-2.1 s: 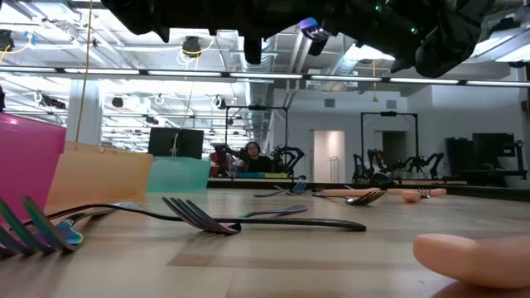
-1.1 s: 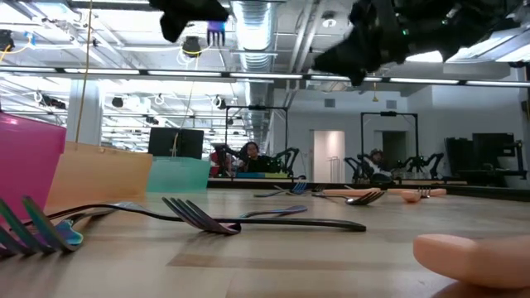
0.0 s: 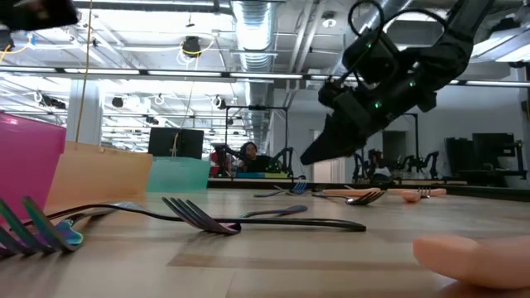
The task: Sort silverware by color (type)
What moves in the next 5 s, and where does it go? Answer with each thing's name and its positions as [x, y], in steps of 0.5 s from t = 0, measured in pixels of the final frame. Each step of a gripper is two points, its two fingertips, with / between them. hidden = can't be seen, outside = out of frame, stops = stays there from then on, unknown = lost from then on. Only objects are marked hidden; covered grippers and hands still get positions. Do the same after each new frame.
robot's left gripper: [6, 25]/[6, 25] outside outside outside outside outside outside outside outside [160, 4]/outside [189, 23]/[190, 17]
robot's right gripper: [301, 161]/[302, 164] [299, 173]/[301, 175] [298, 172]/[300, 175] [298, 172]/[301, 175] [299, 173]/[301, 175] [299, 173]/[301, 175] [299, 172]/[301, 175] [299, 172]/[301, 175] [295, 167]/[297, 170] [291, 166]/[294, 169] [282, 153]/[283, 153]

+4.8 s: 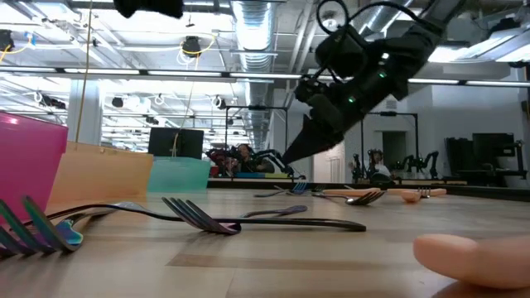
peach-handled fork: [348, 192] [348, 192] [348, 192] [348, 192] [348, 192] [348, 192] [349, 192] [316, 125] [283, 48] [250, 20] [234, 19]
robot's left gripper: [182, 16]/[182, 8] [198, 27]/[197, 21] [209, 33]/[209, 24] [209, 32]/[209, 24] [209, 33]/[209, 24] [208, 33]/[209, 24] [208, 33]/[209, 25] [211, 30]/[212, 22] [218, 13]/[218, 2] [220, 11]/outside [220, 13]/outside
robot's right gripper: [283, 159]/[285, 160] [307, 170]/[307, 167] [341, 184]/[338, 180] [338, 184]/[334, 181] [337, 184]/[330, 179] [335, 197]/[329, 192] [338, 199]/[337, 198] [300, 138]/[300, 138] [277, 13]/[276, 17] outside/[239, 0] outside

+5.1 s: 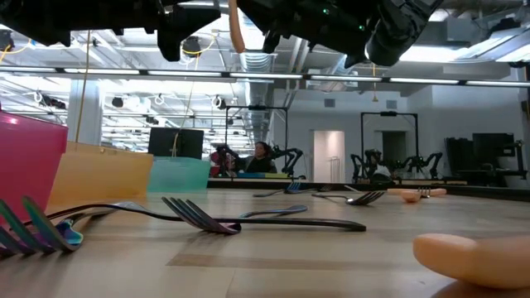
peach-handled fork: [234, 19] [233, 17] [233, 17] [233, 17] [233, 19] [222, 27] [207, 37] hidden hidden hidden hidden
robot's left gripper: [220, 12]/outside [241, 22]/[241, 1] [252, 19]/outside [248, 18]/[248, 5] [247, 18]/[248, 12] [243, 26]/[243, 21] [199, 59]/[201, 55] [110, 87]/[114, 84] [32, 135]/[38, 134] [28, 173]/[37, 171] [21, 190]/[31, 188]
robot's right gripper: outside outside outside outside outside outside/[233, 7] [279, 25]/[276, 37] [299, 71]/[296, 80] [295, 112]/[292, 118] stops

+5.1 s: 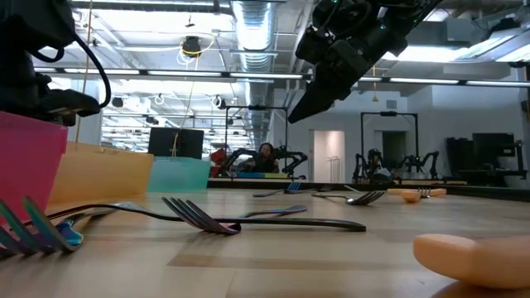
robot's left gripper: [20, 191]/[31, 188] [35, 189]/[49, 185] [46, 184]/[62, 178] [72, 174]/[88, 165] [97, 152]/[111, 141] [141, 99]/[143, 96] [151, 136]/[151, 136] [134, 148]/[134, 148] [133, 122]/[133, 122] [192, 74]/[192, 74] [205, 61]/[206, 59]
robot's right gripper: [293, 114]/[290, 120] [293, 114]/[290, 120] [293, 114]/[290, 120] [294, 115]/[291, 121] [294, 115]/[291, 121] [294, 115]/[291, 121] [294, 115]/[291, 121] [294, 116]/[291, 121] [295, 116]/[291, 122] [297, 129]/[302, 131] [321, 146]/[329, 146]

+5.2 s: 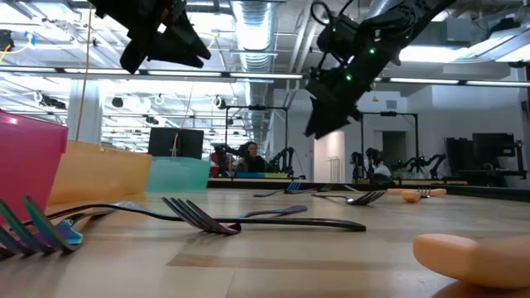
black fork: [311, 190] [311, 190] [311, 190] [311, 190] [311, 190] [311, 190] [311, 190] [312, 190] [314, 190] [316, 190] [321, 185]
robot's left gripper: [203, 65]/[209, 58] [200, 71]/[210, 61] [199, 72]/[209, 63] [199, 72]/[209, 63] [199, 72]/[209, 63] [199, 73]/[209, 64] [199, 73]/[209, 64] [198, 76]/[209, 68] stops
robot's right gripper: [304, 134]/[314, 136] [292, 135]/[295, 133] [292, 167]/[295, 163] [313, 152]/[323, 149] [324, 166]/[317, 160] [314, 176]/[303, 170] [317, 184]/[305, 180] [317, 186]/[306, 182] [320, 193]/[312, 191] [320, 193]/[319, 193] [323, 187]/[322, 187]

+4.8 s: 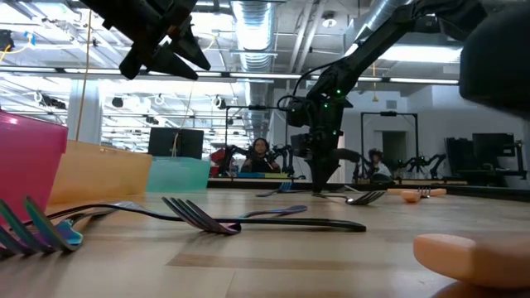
black fork: [316, 190] [328, 176] [326, 171] [295, 152] [260, 103] [257, 45] [249, 23] [240, 25] [236, 30] [231, 36] [231, 37]
iridescent blue fork: [277, 190] [265, 190] stops
robot's left gripper: [198, 77]/[208, 69] [198, 78]/[208, 70] [198, 79]/[208, 71] [198, 77]/[208, 69] [212, 54]/[222, 45] [228, 8]/outside outside outside outside [221, 5]/outside [222, 4]/[222, 3]
robot's right gripper: [321, 193]/[321, 193] [323, 175]/[323, 175] [319, 170]/[318, 170] [279, 155]/[279, 155] [235, 72]/[235, 73] [249, 13]/[249, 13] outside outside outside [217, 12]/[217, 12] [219, 13]/[218, 15]

